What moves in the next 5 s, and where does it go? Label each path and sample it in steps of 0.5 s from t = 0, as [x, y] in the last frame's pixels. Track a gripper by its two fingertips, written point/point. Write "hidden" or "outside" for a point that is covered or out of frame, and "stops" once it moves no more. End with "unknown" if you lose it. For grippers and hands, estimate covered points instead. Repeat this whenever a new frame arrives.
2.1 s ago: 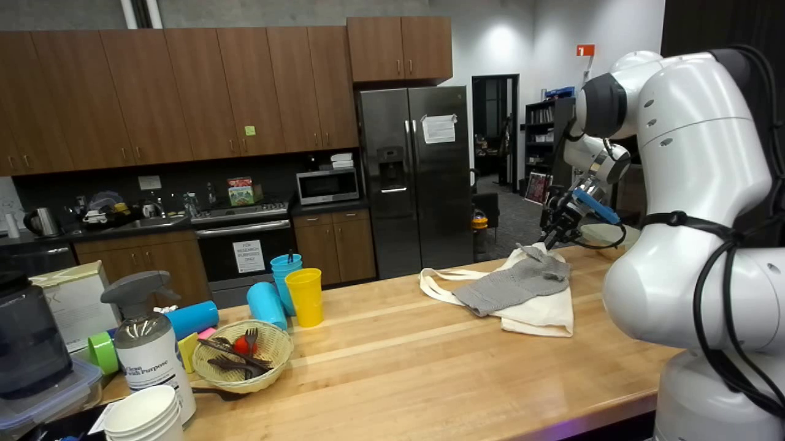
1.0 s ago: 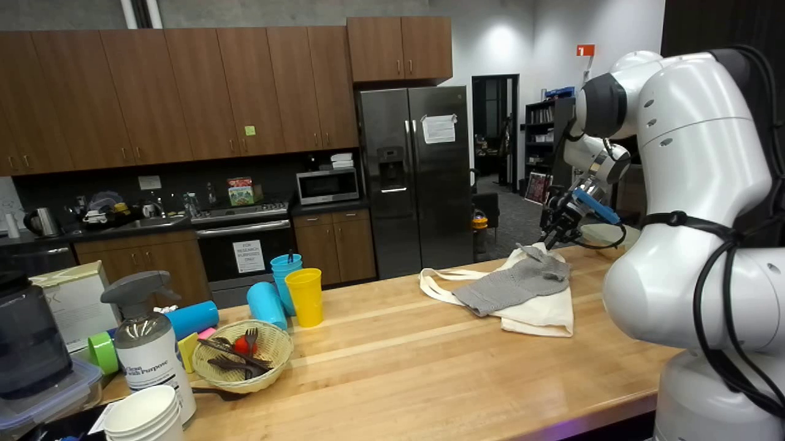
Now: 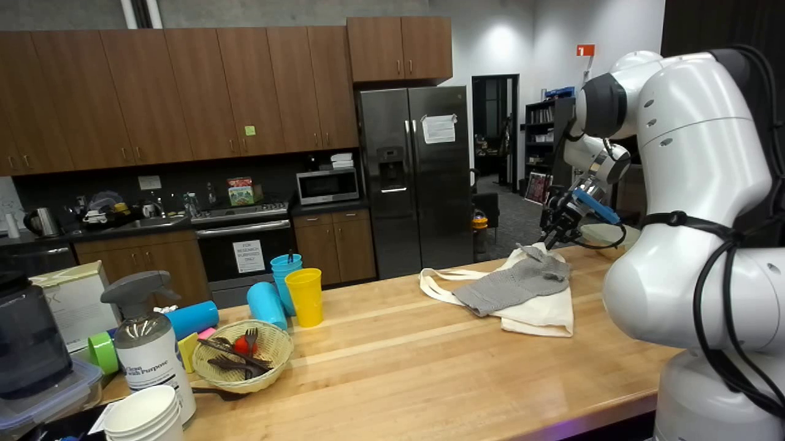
gripper: [547, 249]/[540, 244] [547, 249]/[540, 244] [547, 249]/[540, 244] [547, 249]/[540, 244] [553, 259]/[536, 247] [555, 266]/[539, 256] [550, 266]/[547, 264] stops

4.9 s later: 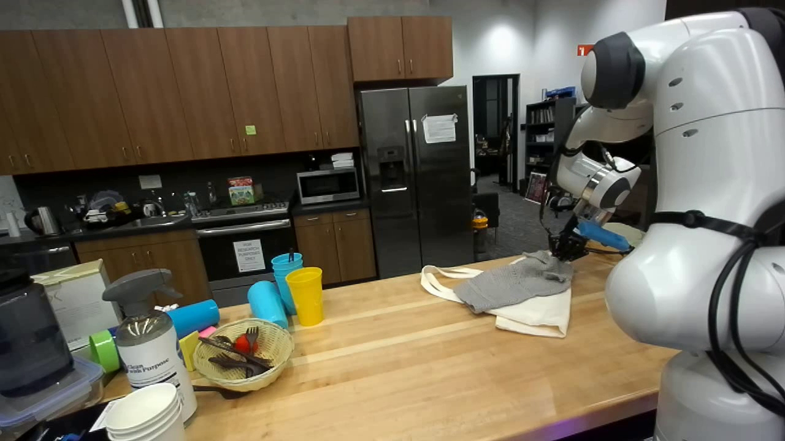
cream canvas tote bag: [515, 294] [515, 295] [514, 296] [515, 298] [519, 304] [523, 308] stops
gripper: [553, 268]/[551, 268] [553, 268]/[552, 268] [553, 269]/[552, 268] [555, 272]/[554, 271] [559, 275]/[558, 275] stops

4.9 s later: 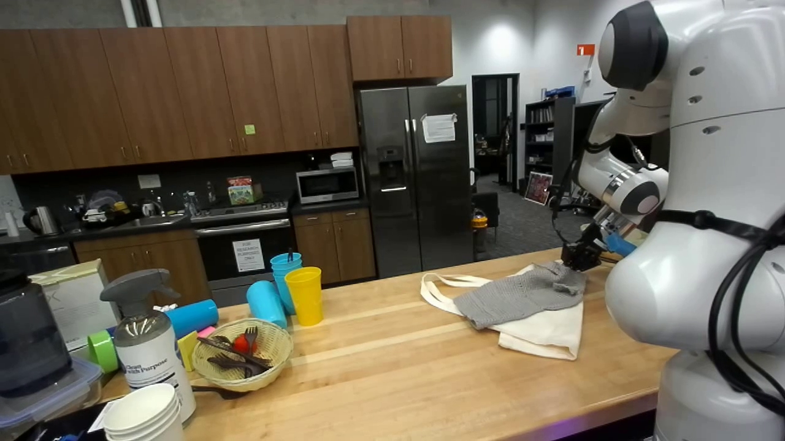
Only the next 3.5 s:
cream canvas tote bag: [524, 309] [513, 320] [508, 327] [535, 310] [536, 282] [536, 270] [519, 364] [505, 370]
gray knitted cloth: [521, 294] [509, 305] [506, 315] [528, 307] [537, 321] [595, 431] [639, 437] [638, 437]
gripper: [562, 278]/[560, 277] [547, 279]/[546, 278] [537, 270]/[536, 270] [546, 229]/[546, 229] [541, 193]/[542, 194] [528, 165]/[529, 166] stops

